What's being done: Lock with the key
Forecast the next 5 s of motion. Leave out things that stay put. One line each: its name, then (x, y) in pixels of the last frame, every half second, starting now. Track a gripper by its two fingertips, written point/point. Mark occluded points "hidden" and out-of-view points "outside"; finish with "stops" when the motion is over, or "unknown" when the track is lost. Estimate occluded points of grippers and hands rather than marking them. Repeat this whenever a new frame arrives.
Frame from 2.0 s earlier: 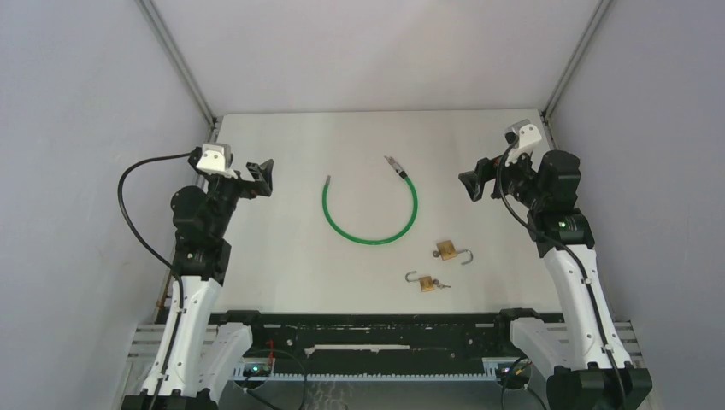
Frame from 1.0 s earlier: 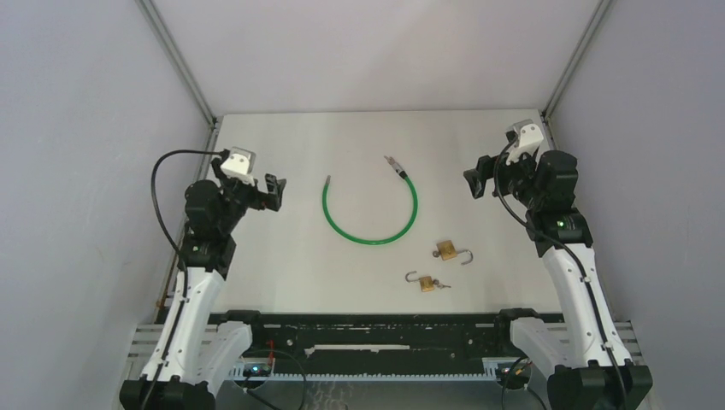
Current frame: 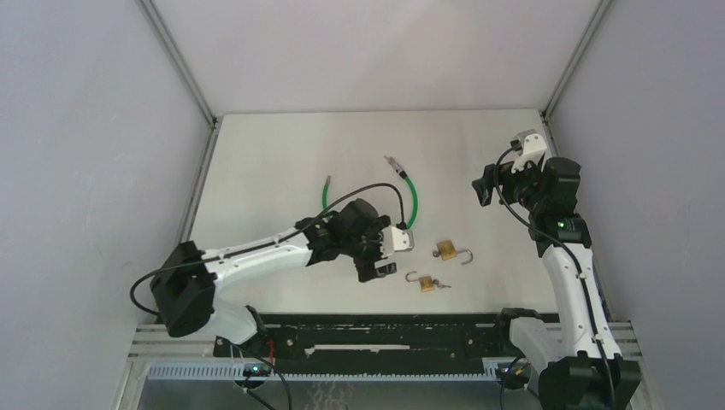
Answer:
small brass padlock: (423, 282) (423, 282) (423, 282) (423, 282) (418, 279) (393, 258) (392, 257) (392, 257) (392, 257) hidden hidden
small silver keys: (441, 284) (441, 284) (441, 284) (441, 284) (436, 281) (400, 249) (399, 248) (399, 248) hidden hidden hidden
robot's left gripper: (381, 244)/(384, 274) (405, 269)/(405, 291) (416, 277)/(415, 290) (414, 283)/(414, 289) (410, 275)/(410, 275) (404, 247)/(404, 247) (390, 253)/(391, 263) (333, 215)/(344, 240) (305, 200)/(324, 226) stops
robot's right gripper: (476, 181)/(507, 171) (476, 182)/(507, 173) (475, 183)/(506, 174) (475, 183)/(505, 173) (472, 185)/(501, 176) (443, 212)/(460, 200) (433, 221)/(448, 204) (410, 258)/(411, 231) (403, 269)/(395, 243) (401, 270)/(390, 248) (399, 268)/(389, 252)

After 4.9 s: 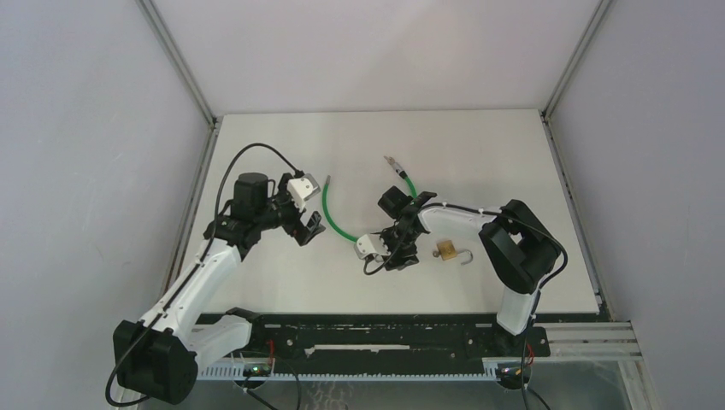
robot's left gripper: (305, 202)/(324, 227) (306, 203)/(324, 229) (308, 201)/(327, 226) (332, 206)/(341, 233) (368, 215)/(366, 247) (381, 223)/(379, 244) (383, 230)/(383, 237) (385, 231)/(385, 237) (385, 231)/(385, 236) (386, 231)/(386, 231) (384, 226)/(384, 226)
robot's right gripper: (399, 268)/(389, 252) (398, 265)/(392, 255) (395, 257)/(392, 246) (394, 240)/(392, 227) (395, 245)/(393, 231) (395, 249)/(393, 235) (396, 248)/(394, 234) (396, 245)/(395, 231) (396, 243)/(395, 229) (397, 240)/(397, 226) (398, 237)/(400, 210)

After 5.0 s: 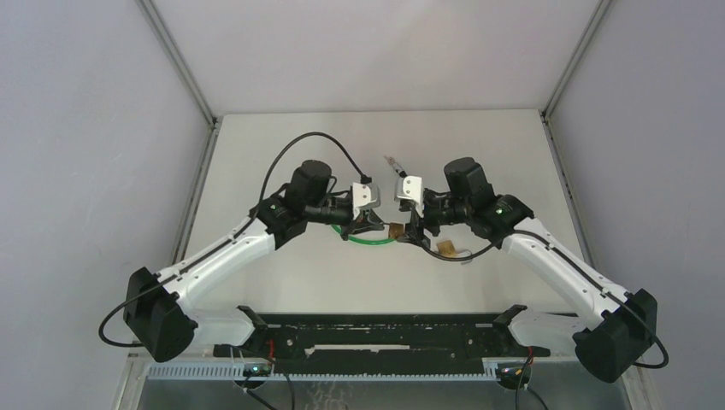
robot's left gripper: (384, 227)/(384, 227) (385, 230)/(385, 230) (383, 226)/(383, 226) (384, 228)/(384, 228) (385, 226)/(385, 226) (385, 227)/(385, 227) (385, 224)/(385, 229) (377, 211)/(379, 233) (379, 224)/(379, 228) (380, 228)/(380, 228) (384, 229)/(384, 229)
robot's right gripper: (398, 237)/(401, 209) (397, 238)/(399, 208) (395, 242)/(395, 222) (393, 238)/(393, 225) (392, 237)/(392, 227) (392, 234)/(392, 230) stops

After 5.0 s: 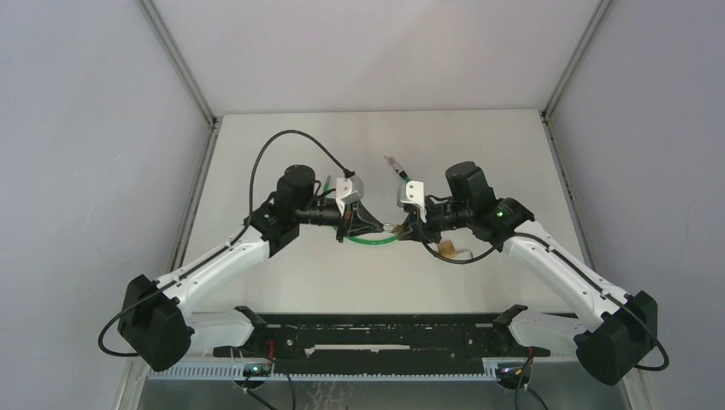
small brass padlock: (395, 229) (398, 230) (400, 231) (401, 233) (404, 237) (406, 241) (409, 246) (408, 249) (400, 249) (388, 237) (386, 238)
robot's left gripper: (384, 229)/(384, 229) (387, 231)/(387, 231) (390, 231)/(390, 231) (392, 232)/(392, 232) (394, 237)/(394, 237) (398, 242)/(398, 242) (402, 248)/(402, 248) (405, 248)/(405, 248) (396, 251)/(395, 256) (386, 240)/(383, 258) (380, 228)/(379, 247)
robot's right gripper: (397, 236)/(397, 232) (400, 238)/(400, 235) (401, 238)/(401, 235) (402, 239)/(403, 236) (404, 243)/(405, 240) (407, 248)/(408, 245) (411, 253)/(412, 250) (413, 253)/(413, 249) (401, 253)/(401, 250) (391, 241)/(391, 237) (389, 242)/(389, 239)

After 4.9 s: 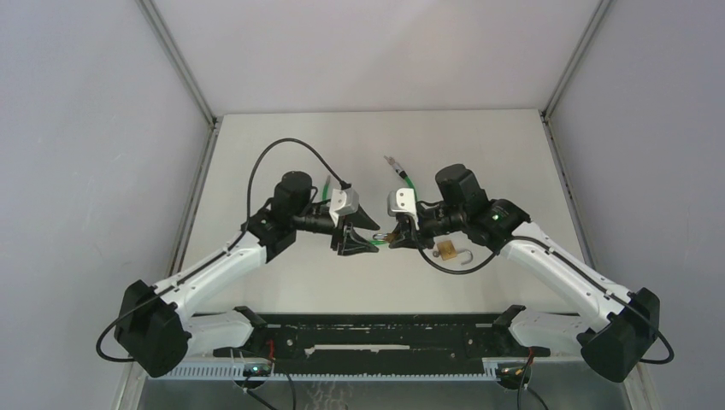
small brass padlock: (386, 238) (387, 237) (387, 236) (387, 236) (383, 231) (382, 229) (382, 229) (379, 226) (374, 219) (348, 203) (302, 181)
small silver keys: hidden hidden hidden hidden (398, 232) (397, 231) (397, 231) (395, 228) (399, 219) (382, 224) (341, 244)
robot's left gripper: (380, 230)/(379, 249) (381, 227)/(380, 239) (383, 231)/(383, 237) (383, 233)/(383, 233) (378, 232)/(378, 232) (376, 229)/(376, 229) (376, 229)/(376, 229) (375, 227)/(375, 227) (369, 218)/(369, 218) (355, 203)/(355, 203) (298, 184)/(298, 184)
robot's right gripper: (389, 242)/(389, 239) (389, 243)/(389, 239) (388, 240)/(388, 236) (388, 239)/(389, 230) (393, 237)/(395, 214) (394, 234)/(395, 220) (390, 234)/(390, 230) (391, 229)/(391, 229) (400, 221)/(400, 221) (407, 204)/(407, 204) (356, 241)/(356, 241)

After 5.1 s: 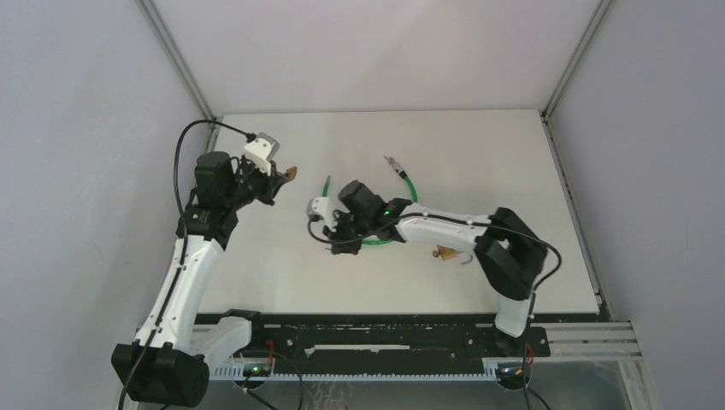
small brass padlock: (289, 174) (290, 189) (294, 207) (308, 239) stops
small silver keys: (330, 249) (319, 257) (310, 264) stops
robot's left gripper: (286, 177)/(286, 177) (272, 176)/(272, 176) (293, 210)/(293, 210) (306, 239)/(307, 239) (302, 240)/(310, 240) (276, 210)/(299, 216) (245, 168)/(278, 182) (272, 179)/(299, 195) (287, 183)/(312, 206) (306, 190)/(326, 219) (338, 205)/(351, 237)
robot's right gripper: (333, 250)/(333, 250) (311, 261)/(315, 251) (357, 233)/(363, 217) (398, 213)/(407, 197) (422, 226)/(434, 207) (440, 229)/(458, 209) (461, 219)/(488, 200) (478, 230)/(503, 216) (466, 252)/(477, 243) (466, 253)/(469, 250) (452, 251)/(452, 251)

